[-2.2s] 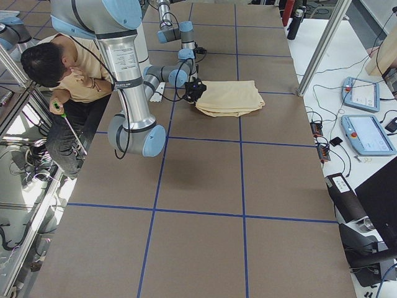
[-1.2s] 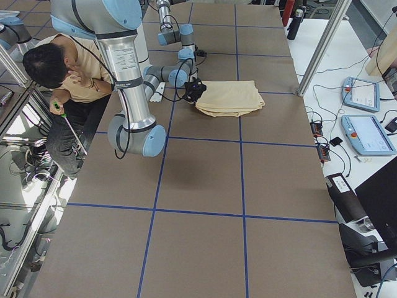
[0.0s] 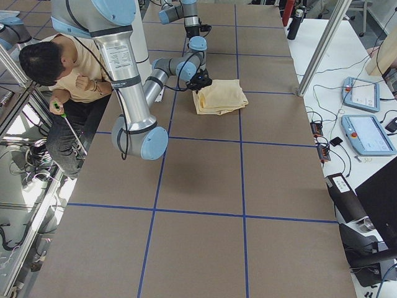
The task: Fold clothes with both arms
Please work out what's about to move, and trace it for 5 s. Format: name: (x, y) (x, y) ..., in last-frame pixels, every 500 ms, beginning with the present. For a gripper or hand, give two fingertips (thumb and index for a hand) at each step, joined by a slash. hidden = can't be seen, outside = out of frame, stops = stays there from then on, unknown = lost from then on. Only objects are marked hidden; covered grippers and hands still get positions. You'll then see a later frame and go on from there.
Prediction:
pale yellow shirt: (220, 96) (223, 97) (227, 97) (229, 97) stops
hand on the right: (79, 76)/(77, 79) (75, 80)/(71, 83) (70, 84)/(66, 87) outside outside outside (69, 105)/(65, 111) outside outside outside outside
robot's left gripper: (196, 61)/(196, 61) (219, 64)/(219, 64) (230, 69)/(230, 69) (236, 72)/(236, 72) (244, 72)/(247, 73) (248, 68)/(252, 68) (248, 51)/(248, 52) (245, 30)/(243, 33) (241, 8)/(237, 13) outside/(230, 3) outside/(229, 3)
robot's right gripper: (197, 93)/(196, 93) (222, 93)/(221, 93) (239, 98)/(239, 98) (243, 100)/(242, 100) (253, 99)/(249, 101) (269, 96)/(257, 101) (274, 110)/(263, 119) (275, 142)/(268, 156) (259, 185)/(256, 204) (239, 204)/(239, 226) (240, 198)/(241, 219)

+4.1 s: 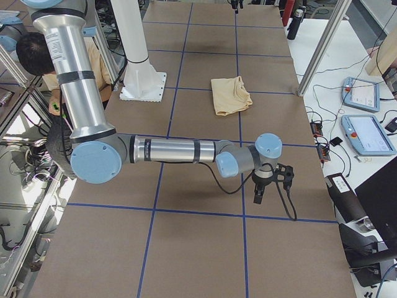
hand on the left: (61, 110)/(59, 115) outside outside outside outside outside outside outside outside outside (76, 72)/(78, 77)
hand on the right: outside outside outside (77, 113)/(76, 121) (76, 114)/(75, 122) (75, 115)/(74, 123) (74, 115)/(71, 123) (72, 115)/(69, 123) (71, 113)/(68, 121) (71, 109)/(68, 116) (70, 105)/(68, 112)
robot's left gripper: (240, 3)/(235, 9) outside/(229, 3) outside/(229, 3) outside/(227, 1) outside outside outside outside outside outside outside
robot's right gripper: (253, 194)/(251, 214) (238, 205)/(237, 227) (240, 196)/(241, 217) (237, 195)/(237, 217) (233, 195)/(233, 217) (225, 191)/(225, 213) (227, 186)/(226, 207) (226, 185)/(226, 206) (225, 189)/(225, 211) (220, 191)/(218, 212) (217, 192)/(215, 213)

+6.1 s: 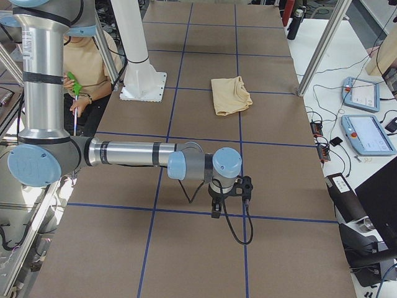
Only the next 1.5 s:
hand on the left: (70, 77)/(74, 81) (76, 75)/(81, 79) (82, 72)/(88, 77) (89, 70)/(95, 75)

